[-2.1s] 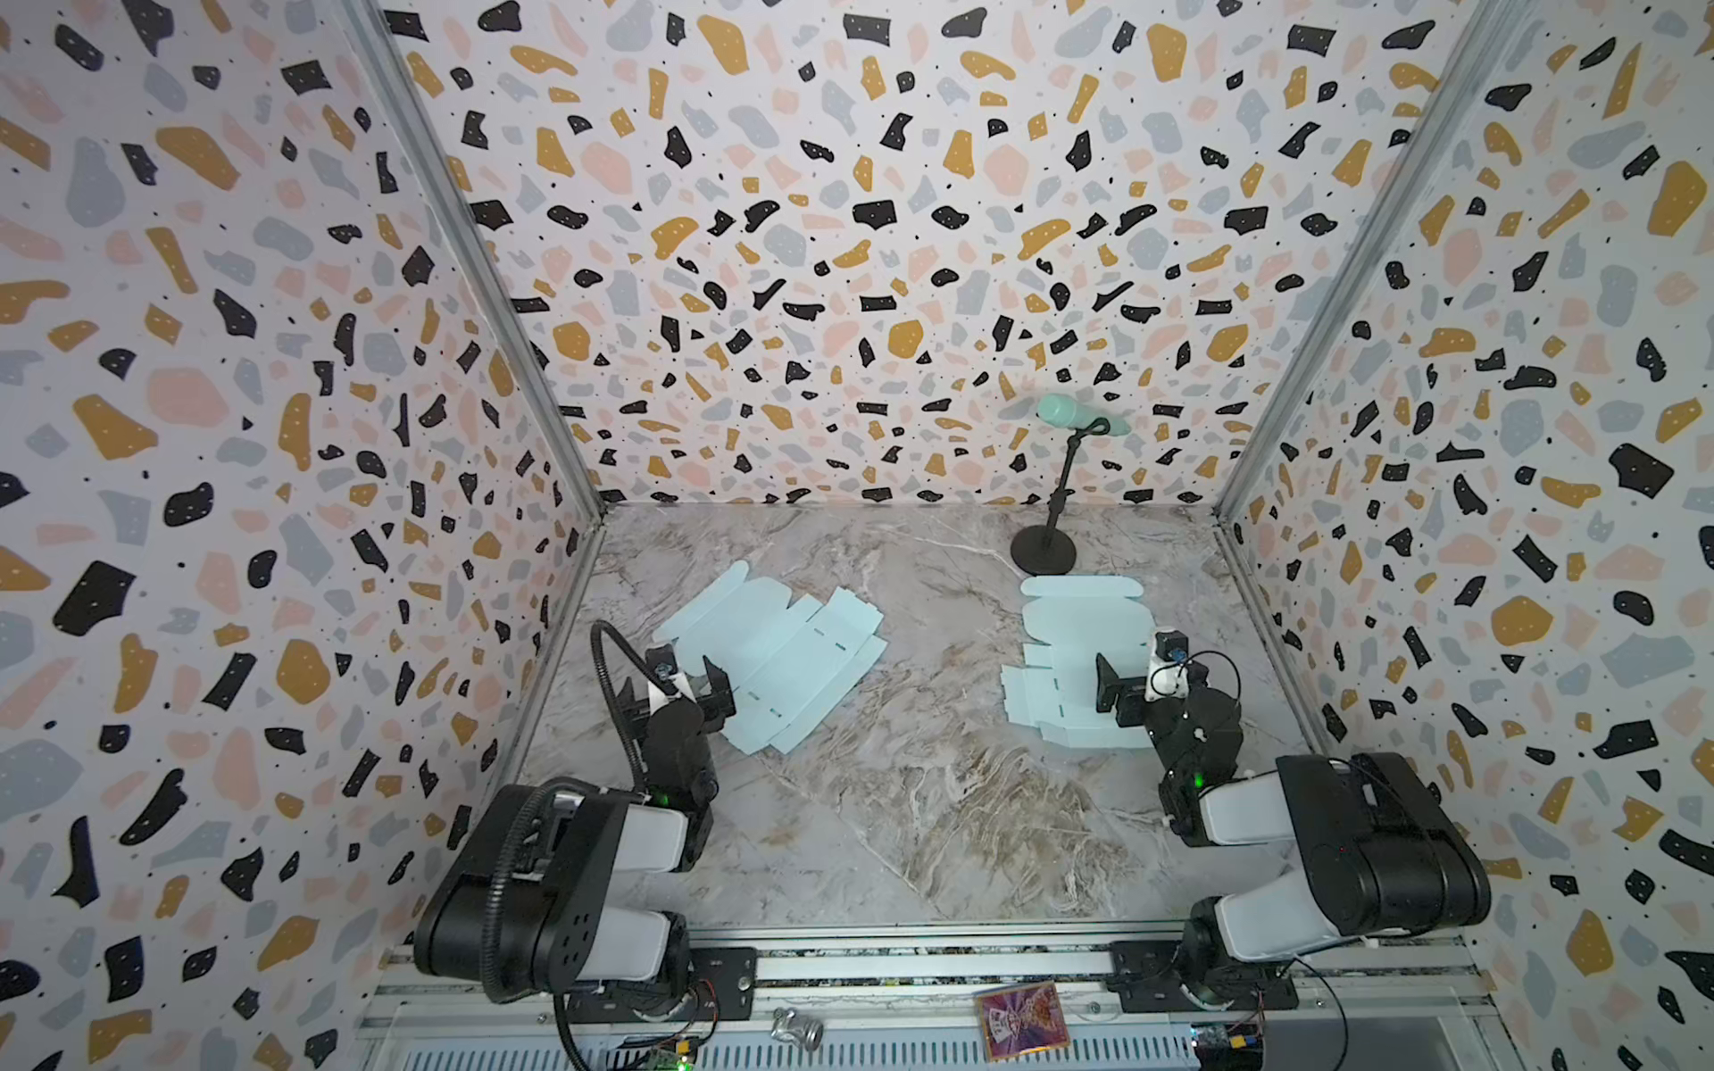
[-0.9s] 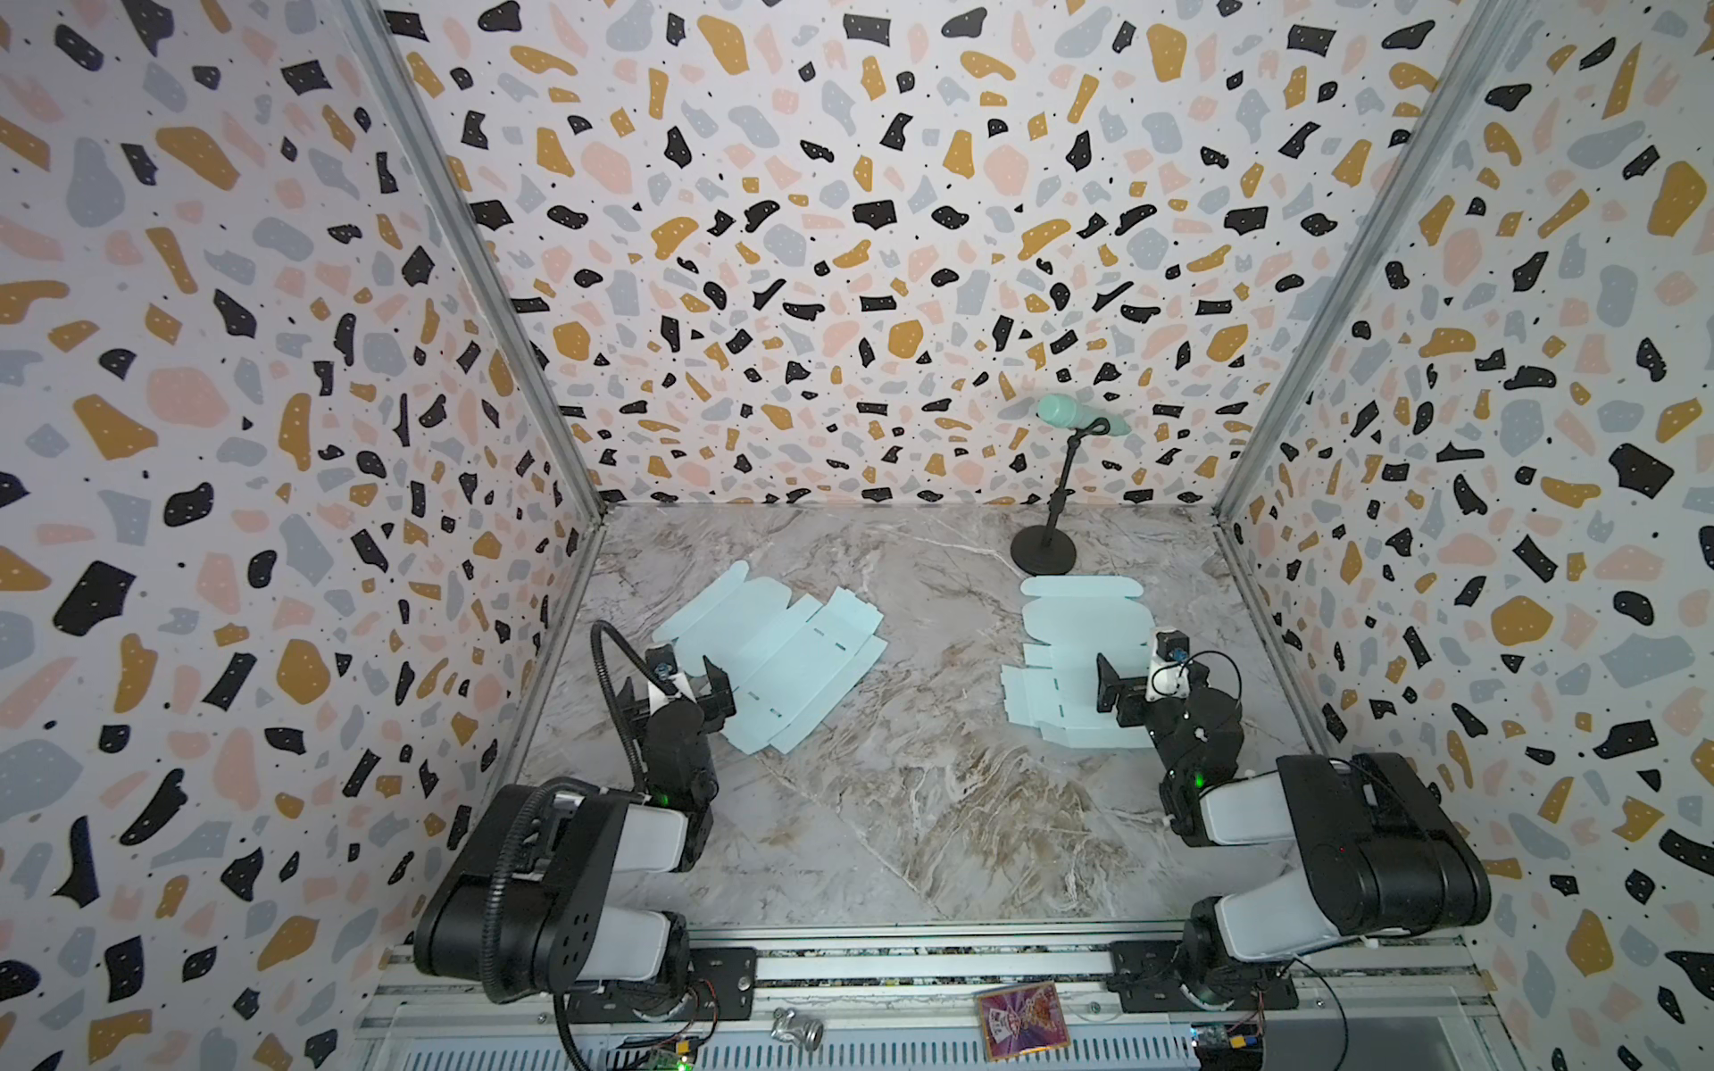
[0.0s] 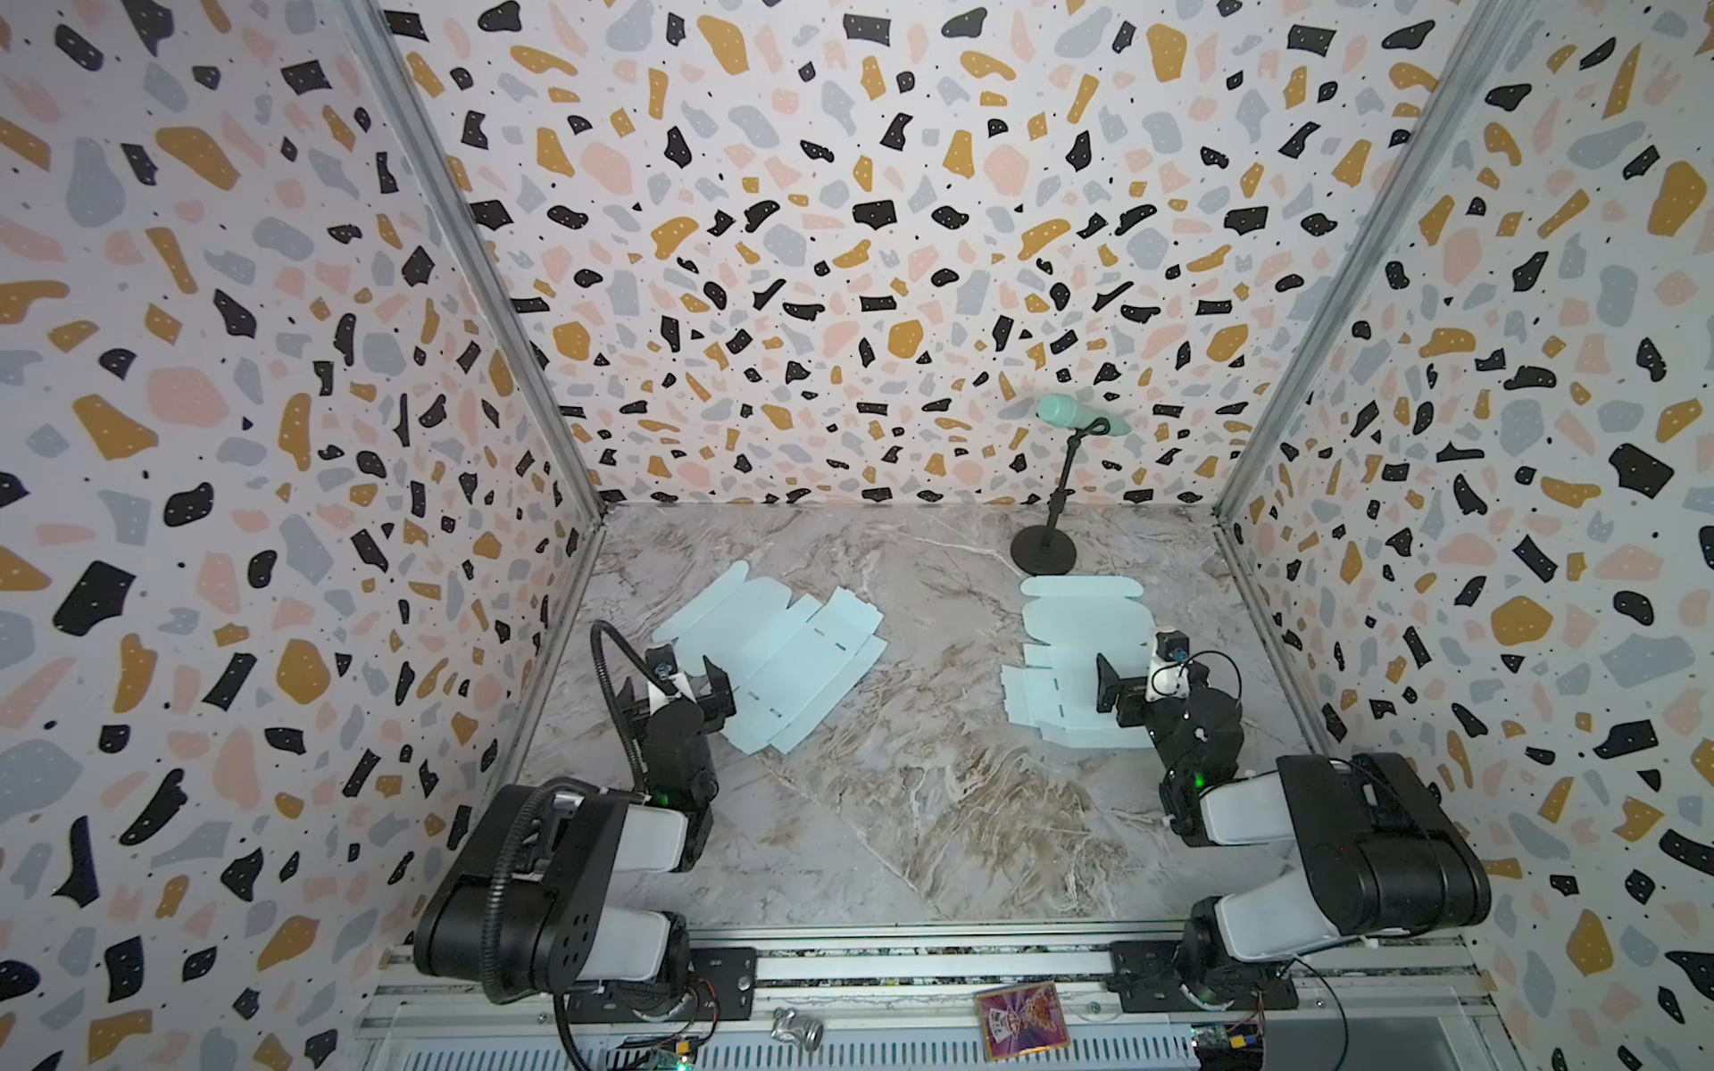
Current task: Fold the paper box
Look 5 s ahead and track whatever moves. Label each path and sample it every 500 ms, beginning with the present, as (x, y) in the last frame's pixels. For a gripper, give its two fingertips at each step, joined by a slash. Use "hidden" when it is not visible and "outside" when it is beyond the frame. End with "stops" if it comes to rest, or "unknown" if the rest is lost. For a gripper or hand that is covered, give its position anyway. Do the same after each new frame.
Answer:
light blue paper box blank: (771, 656) (771, 656) (771, 656) (771, 656) (771, 656) (771, 656) (777, 661) (784, 666) (785, 667) (785, 667) (814, 691)
robot's left gripper: (630, 680)/(702, 662) (630, 671)/(703, 653) (640, 647)/(713, 629) (708, 616)/(775, 601) (758, 647)/(819, 632) (786, 680)/(846, 670) (818, 701)/(879, 697) (855, 702)/(915, 698) (806, 662)/(864, 655) (807, 691)/(865, 684) (861, 724)/(917, 719)
robot's right gripper: (1106, 656)/(1169, 650) (1107, 655)/(1171, 649) (1098, 642)/(1166, 636) (1056, 625)/(1119, 631) (992, 658)/(1051, 658) (976, 673)/(1033, 670) (978, 659)/(1035, 657) (999, 648)/(1055, 652) (979, 663)/(1032, 667) stops

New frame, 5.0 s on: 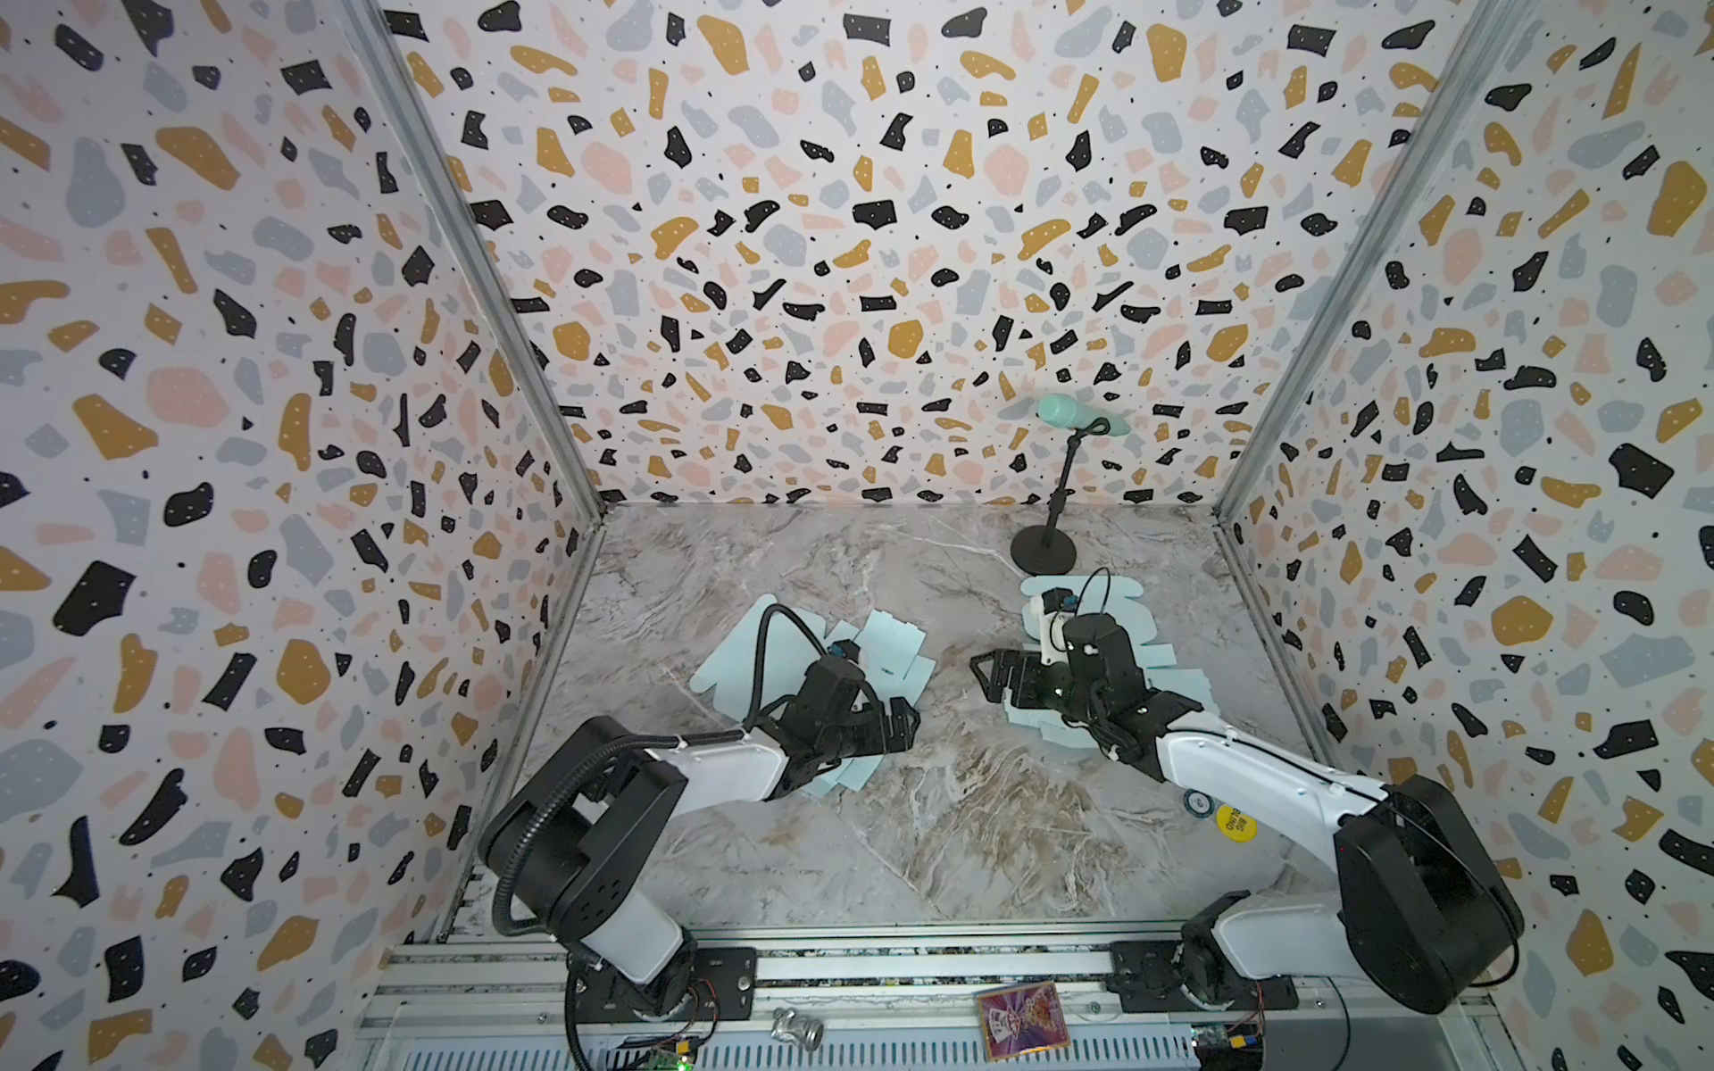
light blue paper box blank: (814, 691) (814, 691) (814, 691) (824, 695) (850, 707) (876, 718) stops
robot's left gripper: (861, 724)/(917, 718) (817, 653)/(872, 641) (790, 670)/(847, 660) (814, 707)/(870, 696) (861, 733)/(914, 723) (841, 695)/(886, 690) (847, 708)/(874, 706) stops
robot's right gripper: (975, 661)/(1026, 665) (969, 669)/(1019, 673) (965, 671)/(1016, 674) (963, 674)/(1013, 676) (959, 678)/(1008, 680) (952, 685)/(993, 687) (964, 712)/(1001, 713) (963, 715)/(994, 718) (955, 710)/(984, 715) (956, 706)/(974, 710) (957, 704)/(970, 706)

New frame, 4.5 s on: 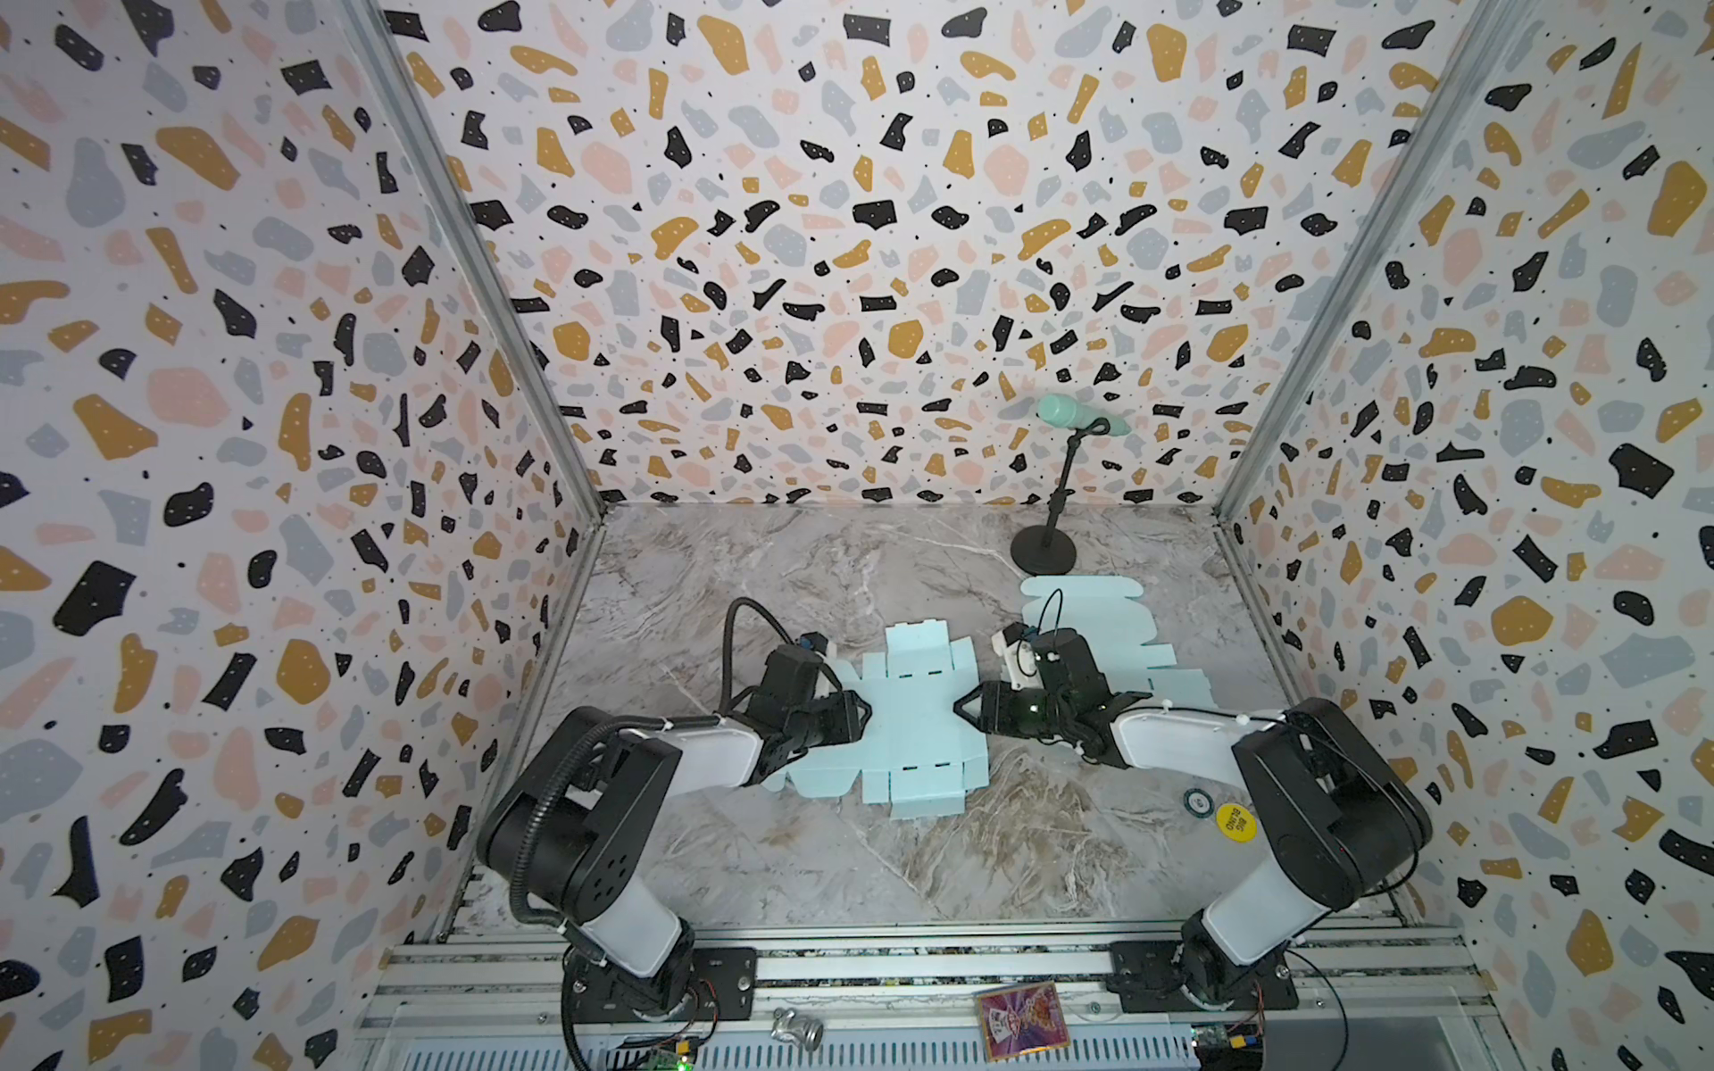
light blue paper box blank: (881, 720) (881, 720) (881, 720) (881, 721) (883, 723) (889, 723) (887, 742) stops
robot's left gripper: (844, 715)/(871, 712) (843, 715)/(870, 712) (843, 715)/(871, 712) (843, 715)/(871, 712) (840, 716)/(870, 712) (837, 673)/(839, 672) (848, 662)/(849, 662) (823, 680)/(824, 680) (821, 692)/(822, 691) (835, 705)/(836, 705) (813, 696)/(825, 693)

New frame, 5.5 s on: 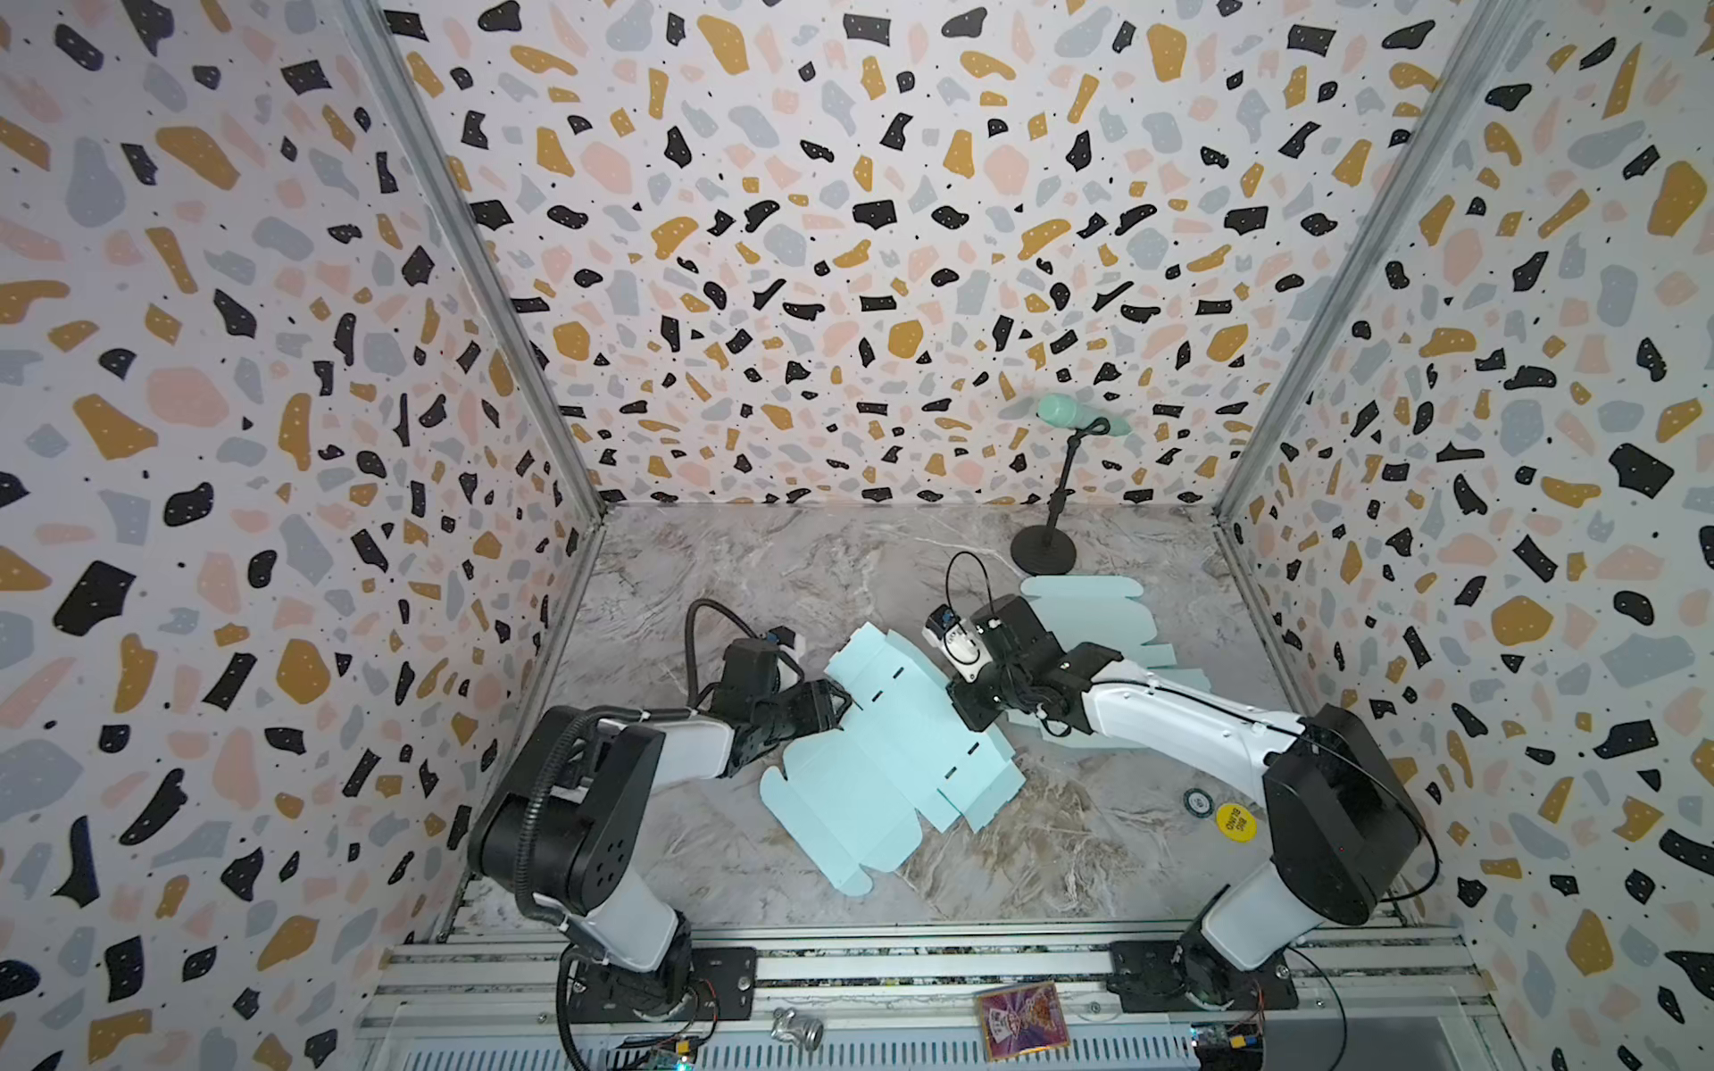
robot's left gripper: (822, 709)/(851, 702) (843, 708)/(859, 705) (872, 714)/(885, 714) (855, 689)/(879, 687) (856, 644)/(857, 644) (860, 611)/(861, 611) (864, 626)/(865, 626) (867, 649)/(868, 649) (873, 659)/(874, 659) (829, 644)/(830, 644) (761, 640)/(768, 637)

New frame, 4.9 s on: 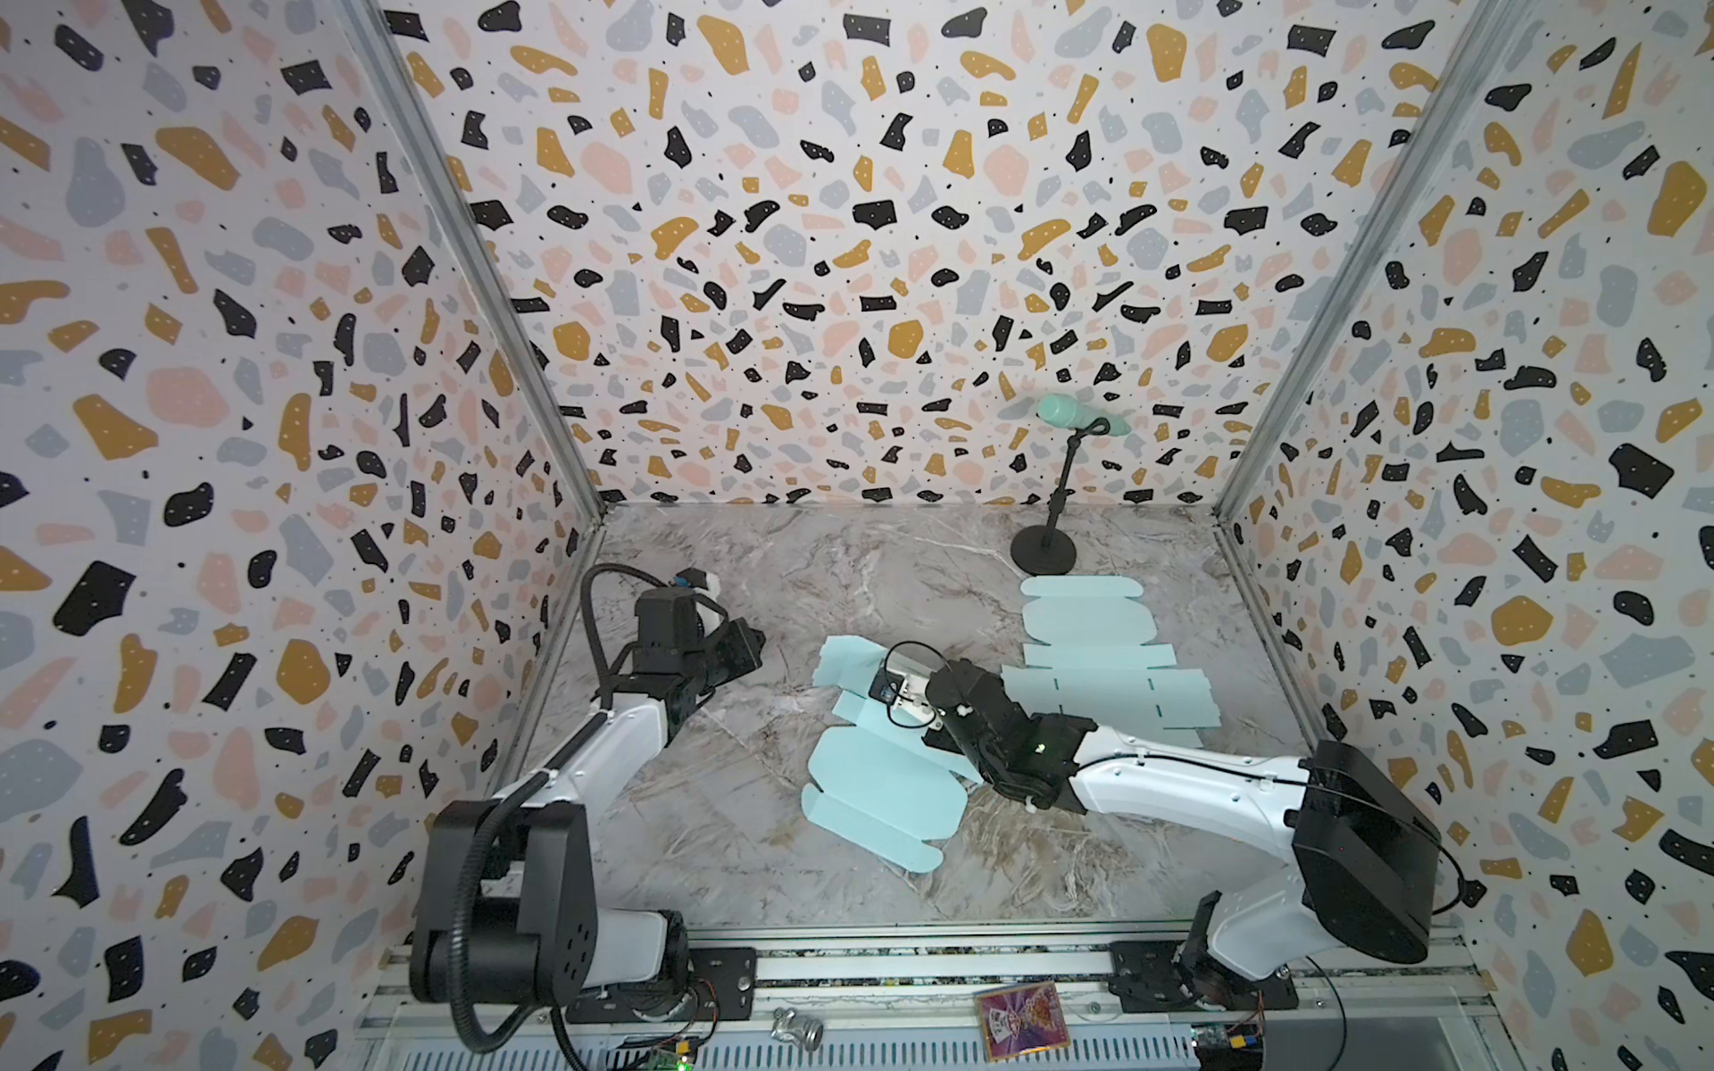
robot's left gripper: (760, 640)/(766, 637) (793, 650)/(804, 645) (820, 674)/(833, 671) (833, 691)/(846, 689) (841, 721)/(856, 719) (834, 713)/(859, 713) (847, 707)/(873, 714) (858, 704)/(883, 712) (868, 701)/(890, 710) (857, 715)/(879, 723) (853, 712)/(876, 720)

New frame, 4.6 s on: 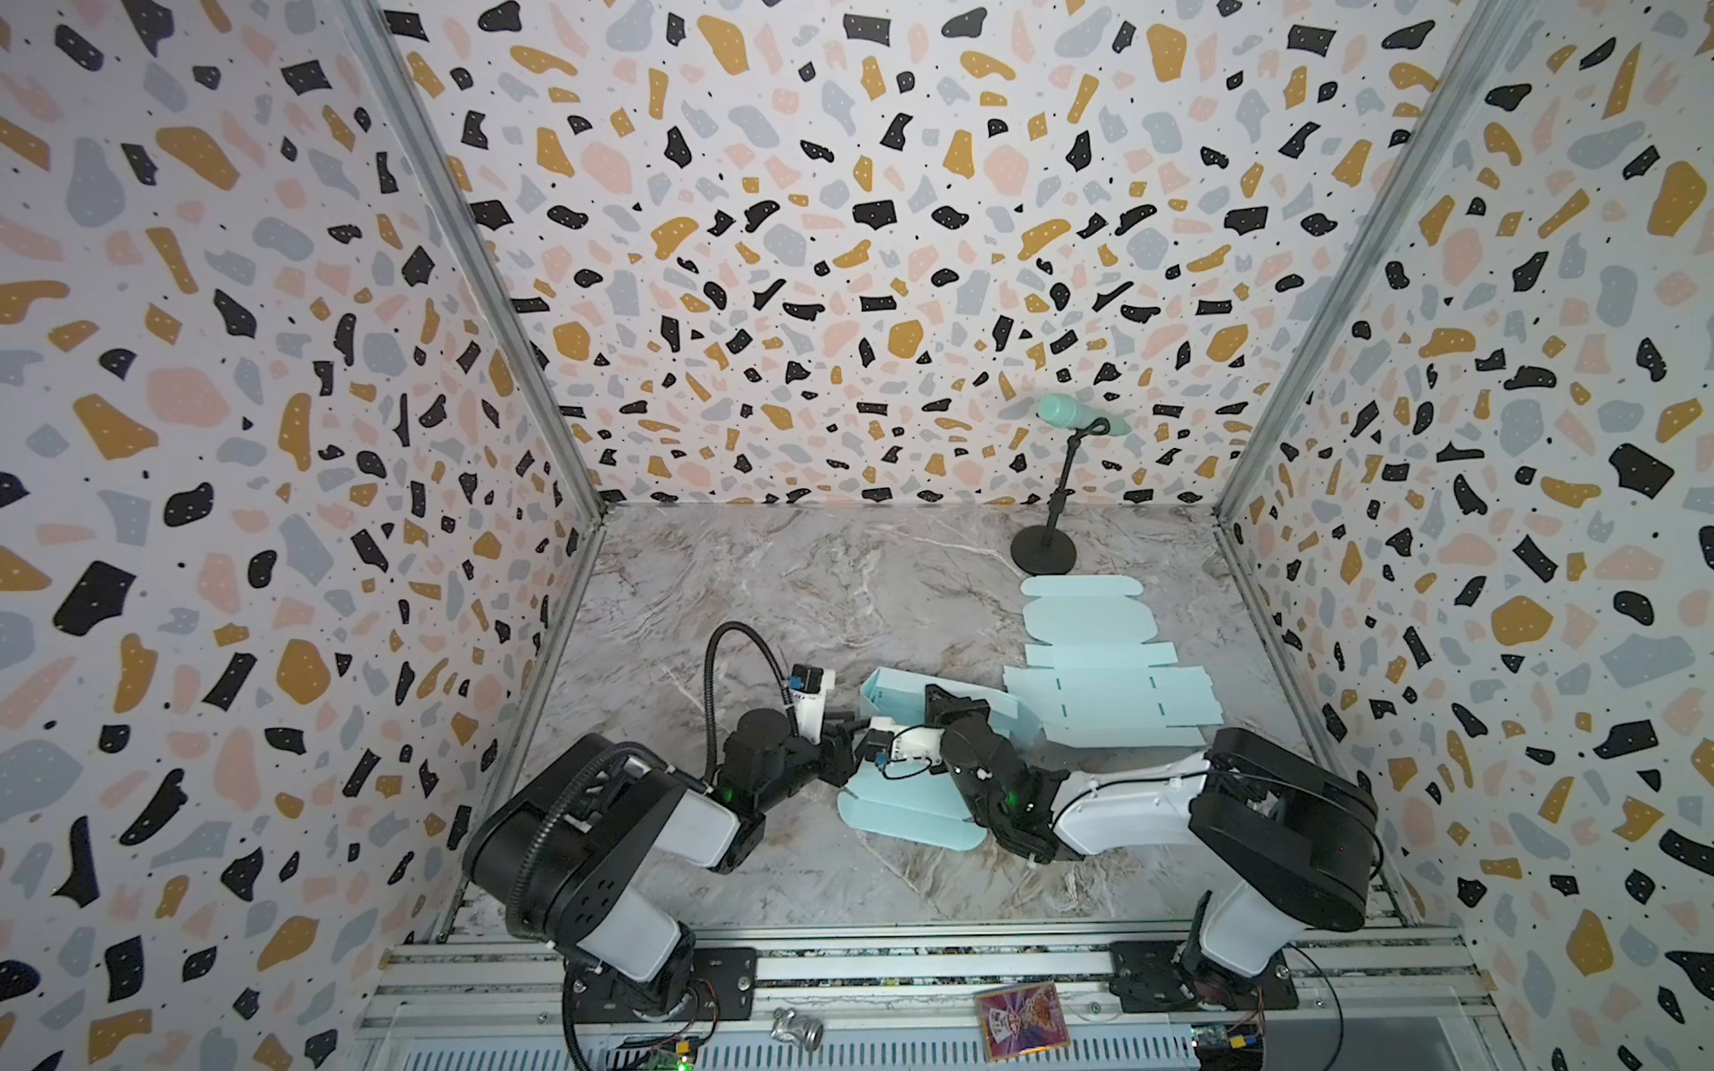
light blue paper box blank: (929, 758) (922, 765) (915, 771) (910, 773) (898, 782) (901, 783) (905, 784) (906, 785) (899, 788) (892, 791) (884, 795)
robot's right gripper: (929, 688)/(929, 687) (919, 699)/(919, 698) (909, 705)/(910, 704) (907, 709)/(907, 708) (897, 726)/(901, 712) (879, 766)/(906, 718) (880, 619)/(919, 592) (881, 695)/(908, 682) (876, 716)/(894, 710) stops

